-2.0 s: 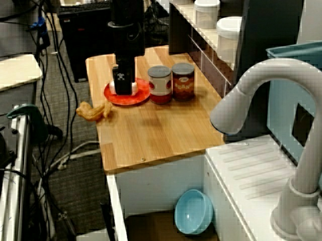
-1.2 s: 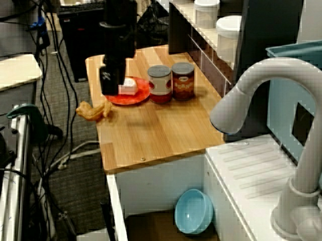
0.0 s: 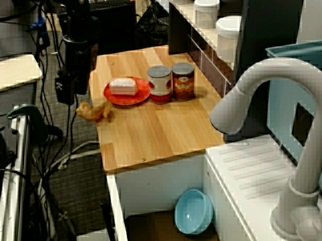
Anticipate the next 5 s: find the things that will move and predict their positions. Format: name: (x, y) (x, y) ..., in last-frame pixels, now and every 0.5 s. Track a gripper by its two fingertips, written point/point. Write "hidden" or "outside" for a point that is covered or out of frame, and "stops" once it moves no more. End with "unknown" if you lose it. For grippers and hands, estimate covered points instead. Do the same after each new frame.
toy chicken wing: (94, 111) (94, 111) (94, 111) (94, 111) (94, 111) (98, 112) (106, 114) (121, 116) (135, 116) (150, 116) (161, 116)
black robot gripper: (65, 103)/(80, 93) (54, 103)/(69, 93) (52, 113)/(65, 100) (53, 123)/(63, 109) (55, 129)/(63, 115) (66, 123)/(73, 111) (81, 116)/(86, 104) (99, 114)/(102, 102) (113, 117)/(116, 106) (127, 121)/(130, 109) (134, 122)/(137, 110)

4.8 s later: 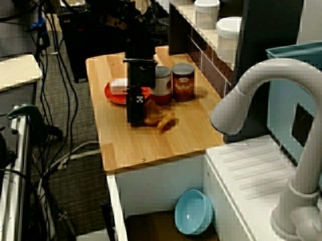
toy chicken wing: (159, 116) (163, 116) (166, 115) stops
black robot gripper: (135, 124)/(138, 111) (133, 121)/(136, 109) (127, 111)/(130, 99) (118, 88)/(120, 78) (120, 63)/(121, 54) (129, 56)/(130, 48) (142, 58)/(141, 49) (156, 56)/(154, 48) (164, 62)/(162, 53) (169, 70)/(167, 60) (164, 69)/(163, 59)

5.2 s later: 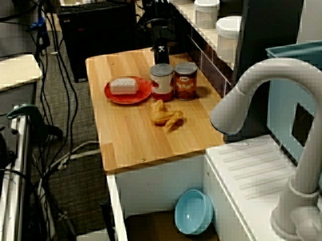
toy chicken wing: (166, 115) (165, 117) (166, 121) (166, 122) stops
red plate: (128, 90) (128, 90) (123, 90) (121, 91) (118, 90) stops
white toy bread slice: (124, 86) (124, 86) (121, 85) (120, 85) (117, 85) stops
white and red tomato can: (162, 83) (163, 90) (165, 98) (165, 98) (166, 98) (166, 99) stops
black robot gripper: (163, 68)/(162, 59) (157, 85)/(157, 75) (149, 102)/(151, 92) (146, 107)/(149, 96) (143, 102)/(145, 92) (145, 84)/(145, 74) (156, 81)/(154, 72) (161, 77)/(159, 69) (163, 78)/(160, 69) (164, 85)/(161, 75) (166, 89)/(163, 79)

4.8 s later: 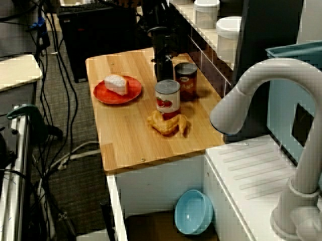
toy chicken wing: (168, 124) (168, 124) (168, 129) (169, 134) (170, 137) stops
white and red tomato can: (168, 99) (169, 100) (173, 105) (178, 110) (180, 112) stops
dark red sauce can: (186, 81) (186, 82) (188, 82) (190, 83) (192, 84) (189, 87) stops
black robot gripper: (166, 89)/(163, 79) (166, 90)/(163, 80) (168, 95)/(165, 85) (170, 100)/(167, 90) (171, 103)/(168, 93) (162, 101)/(165, 92) (154, 92)/(157, 84) (141, 95)/(149, 88) (128, 103)/(140, 95) (116, 121)/(131, 108) (111, 137)/(131, 119)

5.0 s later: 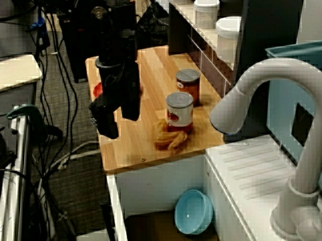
white and red tomato can: (180, 112) (180, 112) (180, 112) (182, 111) (188, 108) (190, 106) stops
black robot gripper: (111, 137)/(131, 119) (121, 138)/(146, 121) (135, 139)/(161, 121) (151, 133)/(174, 116) (159, 131)/(182, 115) (159, 132)/(182, 116) (151, 130)/(175, 117) (149, 130)/(172, 117) (146, 131)/(170, 118) (149, 130)/(171, 117) (150, 129)/(172, 116)

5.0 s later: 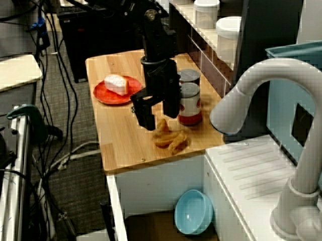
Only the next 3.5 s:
black robot gripper: (150, 129)/(172, 116) (146, 124)/(169, 112) (144, 128)/(168, 116) (147, 131)/(169, 119) (150, 135)/(171, 123) (152, 140)/(172, 127) (153, 142)/(170, 129) (153, 141)/(168, 129)

